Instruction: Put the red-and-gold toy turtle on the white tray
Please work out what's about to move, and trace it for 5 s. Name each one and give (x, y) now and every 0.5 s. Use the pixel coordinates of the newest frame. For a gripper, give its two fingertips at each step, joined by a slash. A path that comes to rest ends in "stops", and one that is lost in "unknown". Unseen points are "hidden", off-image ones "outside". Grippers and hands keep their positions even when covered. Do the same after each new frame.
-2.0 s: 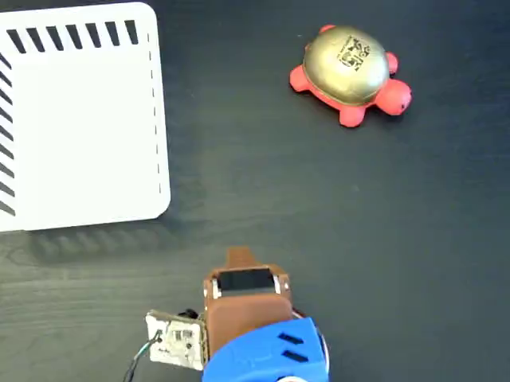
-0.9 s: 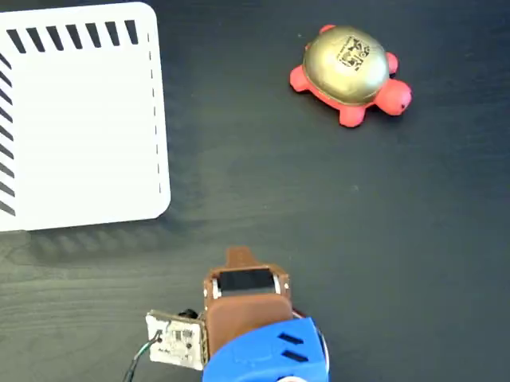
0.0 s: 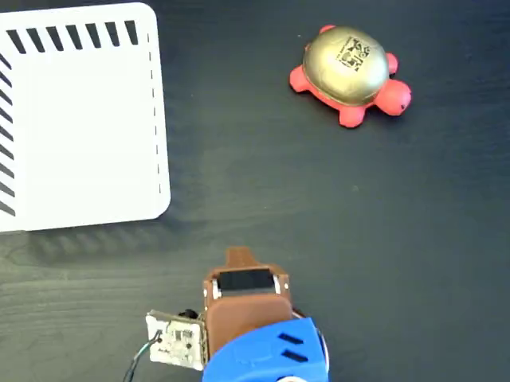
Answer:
brown robot gripper: (238, 249)/(239, 258) (239, 247)/(240, 255) (257, 199)/(256, 208) (304, 101)/(299, 113) (344, 39)/(331, 68) (364, 17)/(340, 69) (373, 16)/(345, 80) (374, 19)/(345, 89) (366, 24)/(338, 96) (364, 28)/(336, 102) (360, 30)/(333, 104)

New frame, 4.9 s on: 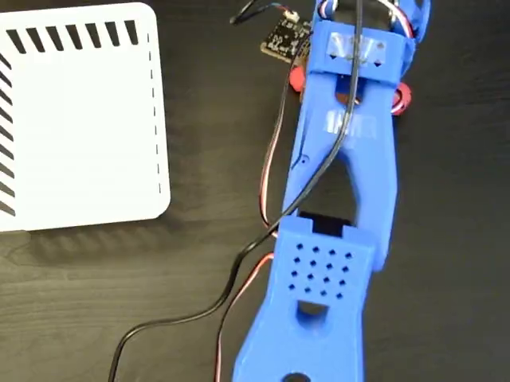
red-and-gold toy turtle: (350, 75) (350, 75) (344, 70) (332, 52) (320, 33) (236, 54) (104, 96) (82, 104) (78, 107) (81, 97) (73, 90)
brown robot gripper: (362, 30)/(335, 104) (354, 30)/(329, 103) (348, 32)/(326, 97) (334, 17)/(315, 82) (320, 2)/(304, 68) (222, 14)/(225, 94) (76, 58)/(102, 136) (55, 66)/(82, 142) (54, 68)/(79, 142) (57, 59)/(82, 134) (44, 34)/(82, 134)

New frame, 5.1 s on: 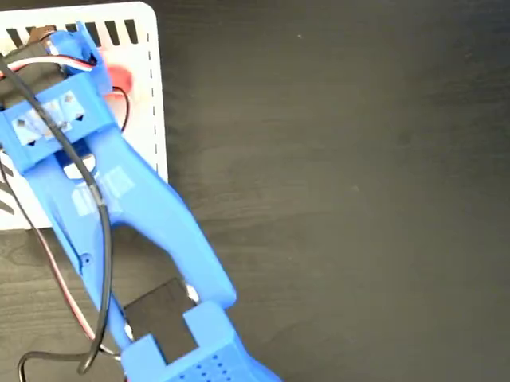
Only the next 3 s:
brown robot gripper: (42, 30)/(82, 134) (44, 33)/(81, 133) (53, 88)/(69, 122) (128, 60)/(138, 84) (196, 48)/(200, 62) (214, 137)/(217, 149) (233, 226)/(234, 235)

